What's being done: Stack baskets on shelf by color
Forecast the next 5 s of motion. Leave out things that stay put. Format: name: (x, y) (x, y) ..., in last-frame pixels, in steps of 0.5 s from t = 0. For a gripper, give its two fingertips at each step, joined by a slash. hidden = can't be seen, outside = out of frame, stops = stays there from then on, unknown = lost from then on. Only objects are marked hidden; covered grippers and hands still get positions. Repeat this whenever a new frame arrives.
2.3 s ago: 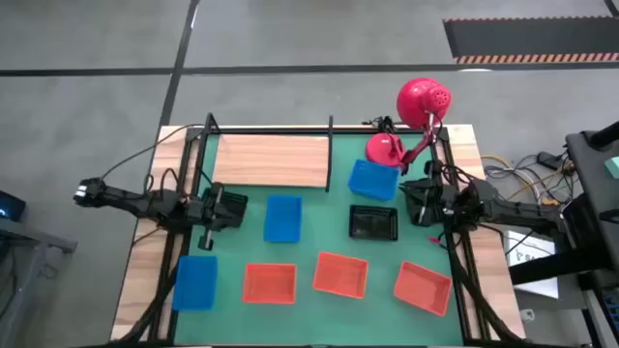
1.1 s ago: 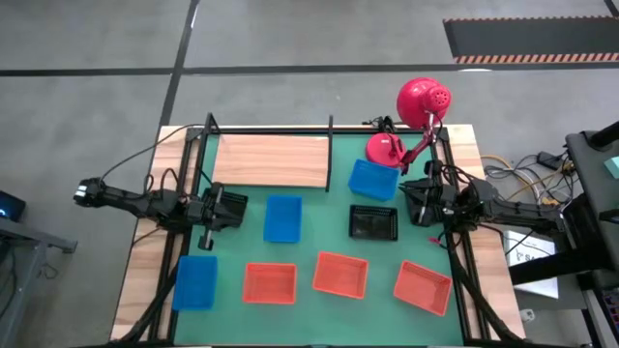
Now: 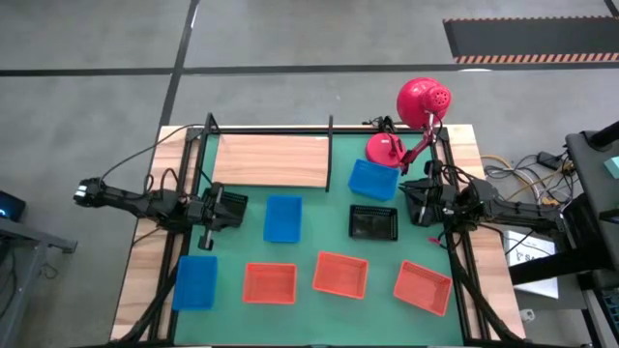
robot's left gripper: (245, 223)/(245, 223) (245, 223)/(245, 223) (239, 220)/(239, 220) (229, 212)/(229, 212) (240, 193)/(240, 193) (270, 186)/(270, 186) (272, 178)/(272, 178) (267, 174)/(267, 174) (256, 166)/(256, 166) (251, 164)/(251, 164) (240, 158)/(240, 158)
robot's right gripper: (392, 189)/(392, 188) (392, 189)/(392, 188) (393, 190)/(393, 189) (392, 190)/(392, 189) (395, 188)/(395, 187) (402, 182)/(402, 181) (402, 202)/(402, 201) (376, 224)/(376, 223) (344, 245)/(344, 243) (319, 243)/(319, 242) (294, 230)/(294, 229)

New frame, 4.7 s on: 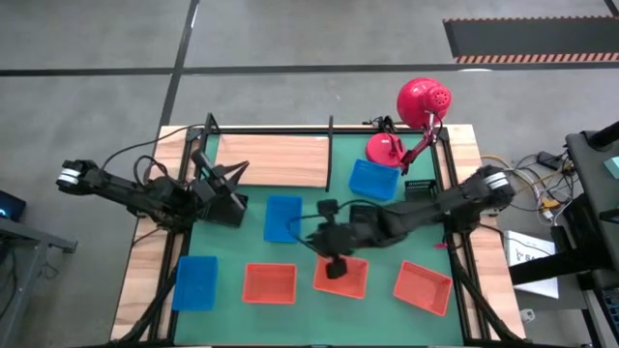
blue plastic basket: (282, 218) (282, 218) (282, 218) (282, 218) (283, 220) (281, 218) (272, 200) (277, 166) (282, 162) stops
robot's left gripper: (248, 161)/(248, 161) (238, 158)/(238, 158) (238, 157)/(238, 157) (238, 157)/(238, 157) (240, 158)/(240, 158) (240, 158)/(240, 158) (240, 158)/(240, 158) (237, 156)/(237, 156) (237, 156)/(237, 156) (241, 158)/(241, 158) (266, 167)/(266, 167)
robot's right gripper: (305, 240)/(305, 238) (289, 230)/(289, 228) (278, 236)/(278, 227) (276, 241)/(277, 232) (283, 247)/(283, 239) (282, 241)/(282, 241) (274, 218)/(274, 218) (276, 183)/(276, 183) (280, 178)/(280, 174) (292, 186)/(293, 177) (319, 221)/(319, 218)

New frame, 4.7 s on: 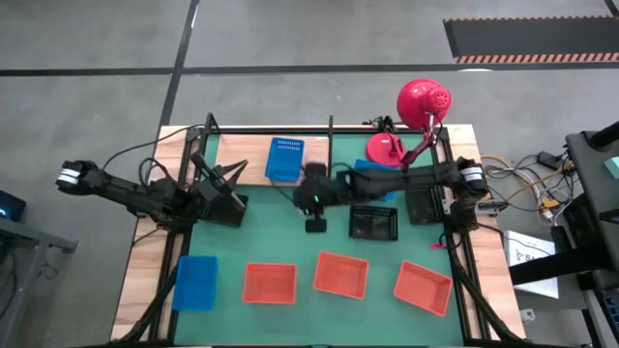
blue plastic basket: (284, 159) (285, 159) (285, 159) (283, 159) (280, 159) (266, 156) (253, 153) (250, 154) (243, 158) stops
robot's left gripper: (248, 161)/(248, 161) (280, 174)/(280, 174) (279, 177)/(279, 177) (279, 157)/(279, 157) (276, 153)/(276, 153) (247, 147)/(247, 147) (243, 149)/(243, 149) (229, 173)/(229, 173) (239, 169)/(239, 169) (265, 162)/(265, 162) (257, 158)/(257, 158)
robot's right gripper: (298, 204)/(299, 196) (327, 227)/(328, 225) (329, 213)/(329, 211) (336, 211)/(336, 209) stops

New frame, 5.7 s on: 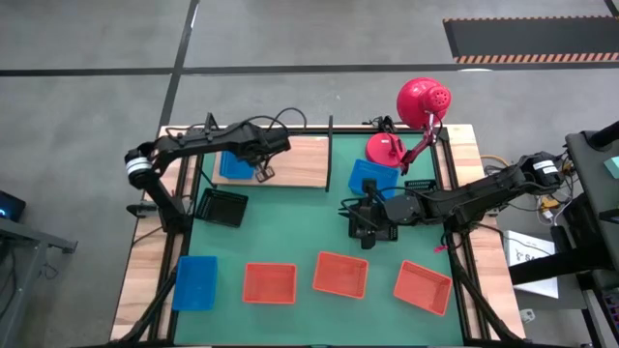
black plastic basket: (221, 208) (221, 208) (221, 208) (221, 208) (221, 208) (221, 208) (222, 208) (222, 208) (223, 208) (236, 203) (258, 194)
robot's left gripper: (257, 155)/(257, 155) (258, 159)/(258, 159) (252, 160)/(252, 160) (257, 171)/(257, 171) (243, 213)/(243, 213) (231, 216)/(237, 221) (235, 214)/(245, 222) (238, 211)/(248, 218) (240, 211)/(245, 216) (238, 225)/(239, 225) (254, 239)/(254, 239)

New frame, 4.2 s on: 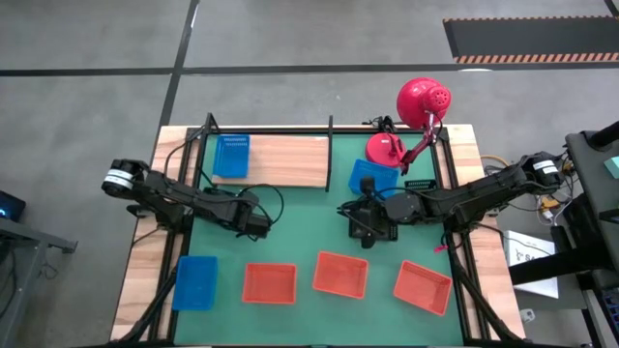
black plastic basket: (223, 208) (245, 199) (266, 190) (274, 170) (273, 159) stops
robot's left gripper: (241, 214)/(243, 216) (235, 231)/(235, 231) (265, 224)/(265, 224) (277, 182)/(277, 182) (271, 178)/(271, 178) (269, 174)/(269, 174) (268, 171)/(268, 172) (272, 168)/(272, 171) (272, 166)/(272, 167) (271, 170)/(271, 170) (271, 172)/(271, 172)
robot's right gripper: (337, 211)/(337, 210) (340, 213)/(340, 211) (349, 211)/(349, 209) (356, 223)/(355, 221) stops

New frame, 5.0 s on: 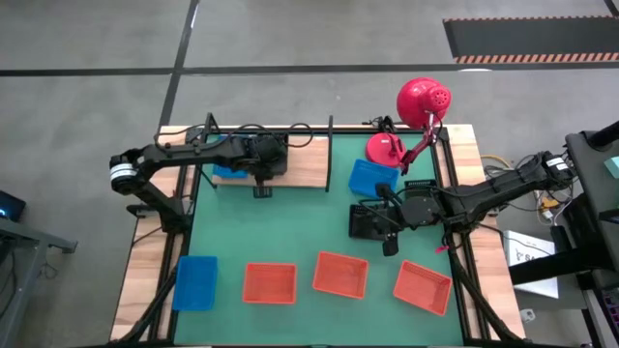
orange-red plastic basket: (340, 275) (340, 275) (340, 275) (340, 275) (340, 275) (340, 275) (340, 275) (340, 274) (330, 264) (315, 247) (289, 193)
robot's left gripper: (271, 172)/(271, 172) (273, 165)/(273, 165) (271, 169)/(271, 169) (273, 168)/(273, 168) (294, 192)/(294, 192) (291, 201)/(291, 201) (290, 196)/(290, 196) (290, 196)/(290, 196) (289, 189)/(289, 190) (270, 174)/(270, 174) (256, 169)/(256, 169)
robot's right gripper: (356, 223)/(356, 221) (356, 223)/(356, 222) (356, 223)/(356, 222) (356, 223)/(356, 222) (356, 223)/(356, 222) (347, 249)/(344, 242) (362, 282)/(357, 274) (369, 285)/(362, 279) (361, 285)/(361, 284) (331, 266)/(331, 265) (303, 216)/(303, 215)

